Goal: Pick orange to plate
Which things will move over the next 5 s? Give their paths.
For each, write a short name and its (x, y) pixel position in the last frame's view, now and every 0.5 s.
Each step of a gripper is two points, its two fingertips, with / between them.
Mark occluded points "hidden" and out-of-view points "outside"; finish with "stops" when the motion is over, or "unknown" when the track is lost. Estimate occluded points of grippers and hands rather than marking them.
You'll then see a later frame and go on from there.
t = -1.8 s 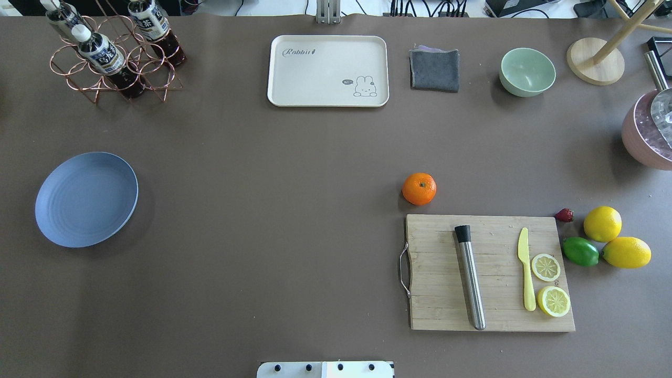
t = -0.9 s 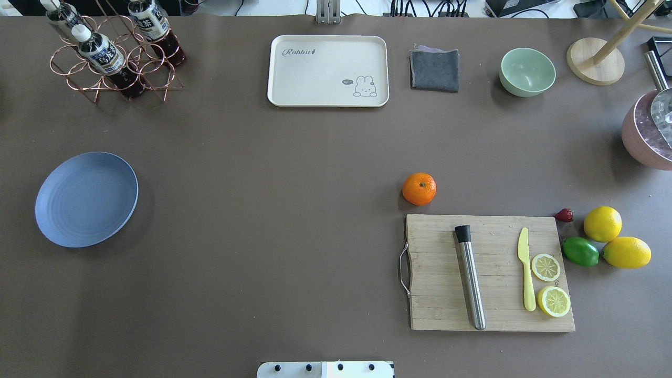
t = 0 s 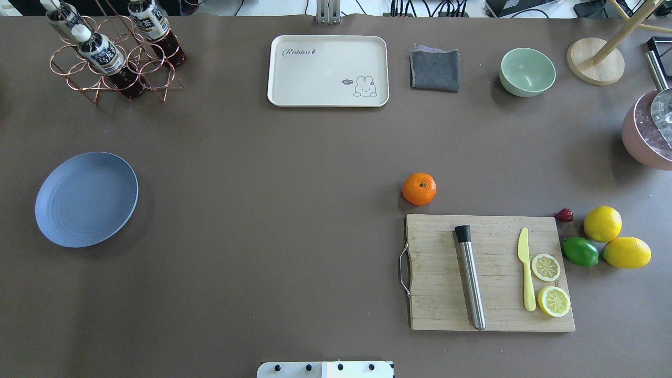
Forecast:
blue plate: (87, 200) (87, 200) (87, 200) (87, 200) (87, 200) (87, 200) (87, 200) (87, 200) (94, 196) (102, 193) (109, 189)
robot's left gripper: outside outside outside outside outside outside outside outside/(26, 187) (27, 184)/(59, 186) (39, 186)/(64, 186) (67, 190)/(68, 189)

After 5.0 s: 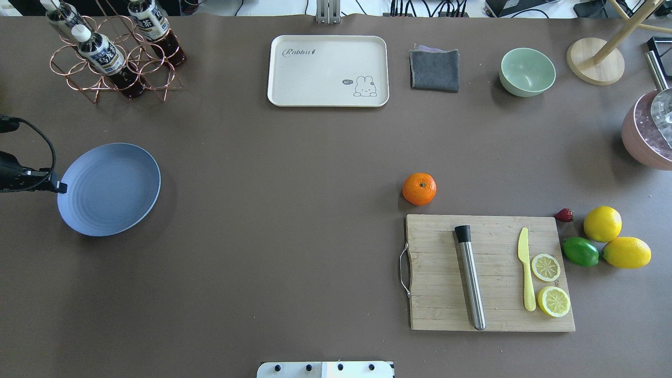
blue plate: (109, 189) (158, 166) (226, 165) (320, 201) (326, 207) stops
orange: (419, 189) (419, 189) (419, 189) (419, 189) (419, 189) (419, 189) (419, 189) (419, 189) (419, 189) (389, 196) (355, 204)
robot's left gripper: (67, 190)/(68, 189) (89, 170)/(91, 170) (186, 172)/(187, 171) (270, 214)/(272, 213) (283, 222)/(285, 222) (280, 221)/(283, 220) (259, 218)/(288, 206) (247, 208)/(282, 193) (233, 200)/(268, 186) (162, 178)/(199, 168) (91, 166)/(129, 160)
robot's right gripper: outside outside outside outside (641, 149)/outside (519, 154)/(559, 154) (433, 176)/(473, 177) (403, 190)/(440, 190) (404, 194)/(432, 193) (376, 185)/(405, 184) (333, 199)/(362, 198)

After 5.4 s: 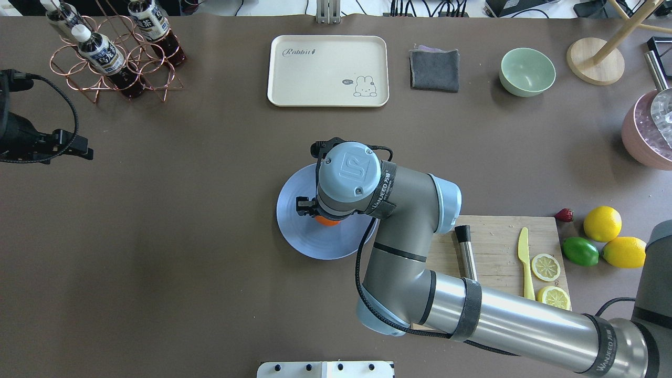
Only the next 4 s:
robot's left gripper: (54, 160)/(94, 156) (49, 159)/(88, 155) (21, 150)/(59, 148) outside/(1, 158) outside outside stops
robot's right gripper: (316, 214)/(345, 212) (310, 218)/(346, 216) (360, 179)/(400, 178) (536, 123)/(575, 113) outside outside outside stops

